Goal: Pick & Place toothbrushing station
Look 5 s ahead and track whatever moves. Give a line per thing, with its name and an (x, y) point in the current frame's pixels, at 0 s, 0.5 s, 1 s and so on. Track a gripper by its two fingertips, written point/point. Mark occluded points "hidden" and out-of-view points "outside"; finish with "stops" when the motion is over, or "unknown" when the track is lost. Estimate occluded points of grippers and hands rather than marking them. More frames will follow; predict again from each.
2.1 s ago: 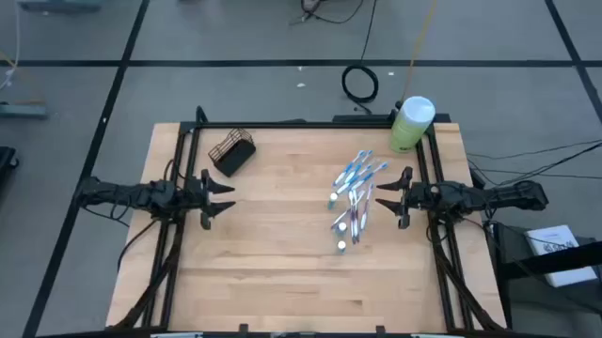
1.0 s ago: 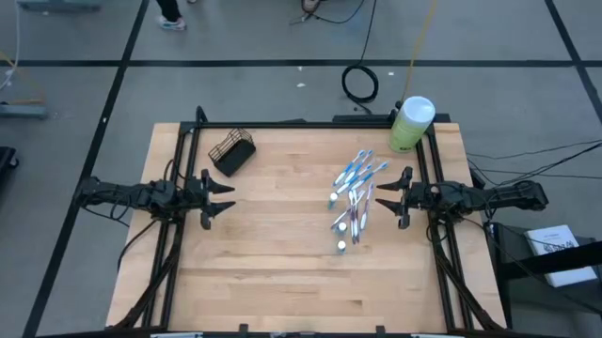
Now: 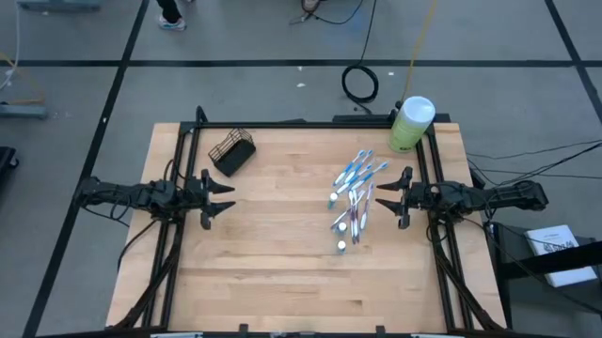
teal toothpaste tube with white cap: (340, 230) (340, 230) (340, 230) (340, 230) (340, 230) (340, 230) (340, 230) (340, 229) (340, 227) (328, 222) (315, 216)
teal toothpaste tube with white cap: (341, 248) (341, 248) (341, 248) (341, 248) (341, 248) (341, 248) (341, 248) (341, 248) (341, 248) (338, 249) (331, 254)
robot's left gripper: (235, 190)/(236, 202) (235, 190)/(236, 202) (235, 190)/(236, 202) (235, 190)/(236, 202) (234, 187)/(235, 200) (234, 186)/(235, 199) (234, 186)/(235, 199) (234, 186)/(235, 199) (234, 186)/(234, 199) (234, 178)/(236, 191) (274, 193)/(275, 208)
robot's right gripper: (375, 202)/(376, 190) (375, 202)/(376, 190) (376, 200)/(376, 190) (374, 204)/(374, 194) (366, 222)/(366, 209) (356, 230)/(357, 216) (343, 237)/(344, 223) (336, 236)/(337, 225) (334, 229)/(334, 224) (322, 222)/(323, 216) (303, 217)/(303, 212)

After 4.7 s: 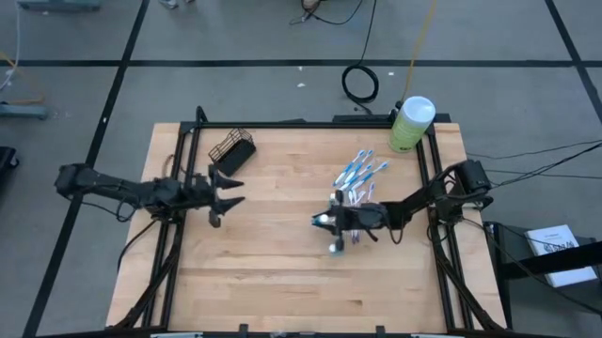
teal toothpaste tube with white cap: (321, 221) (310, 213) (311, 214) (311, 215) (311, 215) (311, 214) (310, 214) (277, 170) (232, 141) (231, 144) (230, 148)
robot's left gripper: (246, 185)/(248, 198) (293, 201)/(292, 216) (316, 208)/(315, 222) (318, 206)/(317, 221) (317, 211)/(316, 220) (317, 209)/(316, 218) (317, 208)/(316, 214) (282, 162)/(284, 168) (235, 133)/(239, 137) (225, 134)/(229, 136) (225, 140)/(229, 142)
robot's right gripper: (311, 223)/(311, 218) (303, 217)/(303, 212) (303, 219)/(303, 213) (303, 219)/(303, 214) (303, 219)/(303, 214) (303, 219)/(303, 214) (303, 219)/(303, 212) (314, 216)/(316, 201) (330, 205)/(331, 190) (332, 201)/(334, 186) (332, 201)/(334, 185)

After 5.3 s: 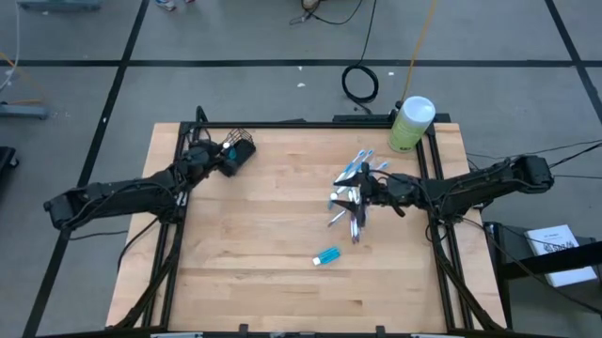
teal toothpaste tube with white cap: (327, 256) (327, 256) (327, 256) (327, 256) (327, 256) (327, 256) (327, 256) (327, 257) (325, 255) (318, 238) (314, 208)
robot's left gripper: (227, 144)/(231, 145) (233, 145)/(237, 147) (230, 144)/(239, 149) (234, 142)/(243, 148) (235, 140)/(244, 146) (242, 140)/(250, 147) (251, 151)/(258, 159) (254, 157)/(260, 165) (254, 157)/(261, 166) (258, 161)/(264, 169) (269, 174)/(270, 180)
robot's right gripper: (332, 199)/(334, 184) (332, 198)/(334, 183) (332, 199)/(334, 183) (332, 199)/(334, 184) (332, 200)/(334, 184) (337, 214)/(338, 200) (332, 251)/(329, 236) (332, 262)/(328, 247) (331, 259)/(328, 250) (319, 244)/(317, 234) (316, 203)/(318, 193)

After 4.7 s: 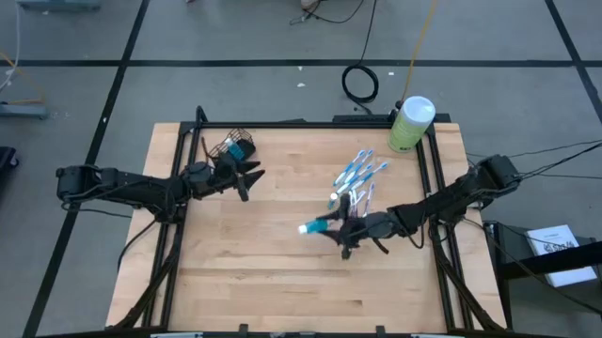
teal toothpaste tube with white cap: (314, 226) (314, 199) (314, 197) (314, 196) (303, 182) (244, 144) (230, 141) (229, 140) (233, 145) (237, 150) (238, 151)
robot's left gripper: (262, 163)/(265, 171) (281, 184)/(282, 191) (307, 196)/(309, 205) (307, 197)/(308, 201) (296, 182)/(298, 186) (236, 140)/(240, 143) (219, 133)/(223, 136) (219, 134)/(224, 137) (222, 138)/(226, 141) (221, 143)/(225, 146) (222, 146)/(226, 149)
robot's right gripper: (317, 228)/(317, 218) (316, 201)/(318, 191) (316, 201)/(318, 191) (317, 199)/(319, 189) (318, 197)/(323, 183) (324, 192)/(330, 177) (333, 185)/(339, 170) stops

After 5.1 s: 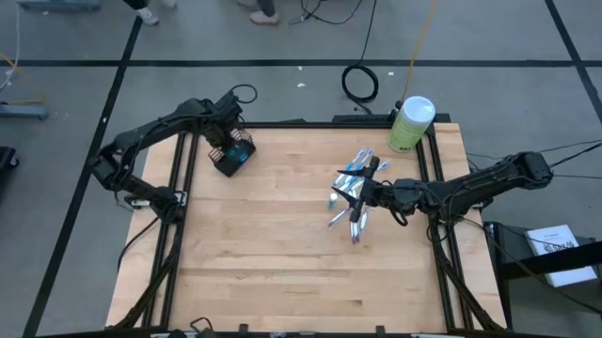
teal toothpaste tube with white cap: (332, 200) (332, 200) (332, 200) (332, 200) (332, 200) (332, 200) (332, 200) (325, 201) (315, 204) (310, 206) (309, 207)
robot's left gripper: (223, 148)/(228, 151) (228, 151)/(232, 154) (227, 150)/(237, 157) (224, 151)/(234, 159) (226, 145)/(235, 152) (243, 119)/(251, 128) (258, 140)/(261, 153) stops
robot's right gripper: (333, 185)/(338, 171) (333, 185)/(338, 171) (333, 185)/(338, 171) (333, 185)/(338, 171) (333, 186)/(338, 172) (337, 193)/(342, 179) (341, 209)/(346, 197) (327, 215)/(334, 201) (323, 215)/(329, 201) (314, 213)/(315, 197) (313, 211)/(312, 196)

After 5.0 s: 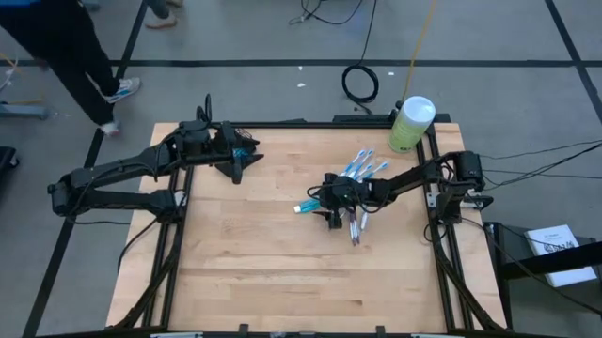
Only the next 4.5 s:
teal toothpaste tube with white cap: (309, 207) (309, 207) (304, 201) (303, 174) (302, 171) (302, 172) (302, 179) stops
robot's left gripper: (259, 142)/(263, 154) (259, 142)/(263, 154) (259, 142)/(263, 154) (276, 162)/(278, 174) (290, 178)/(289, 193) (285, 158)/(288, 173) (286, 165)/(288, 179) (282, 162)/(285, 177) (292, 169)/(293, 184) (292, 169)/(293, 183)
robot's right gripper: (313, 211)/(312, 196) (311, 212)/(310, 199) (306, 204)/(306, 196) (304, 179)/(306, 169) (303, 182)/(305, 172) stops

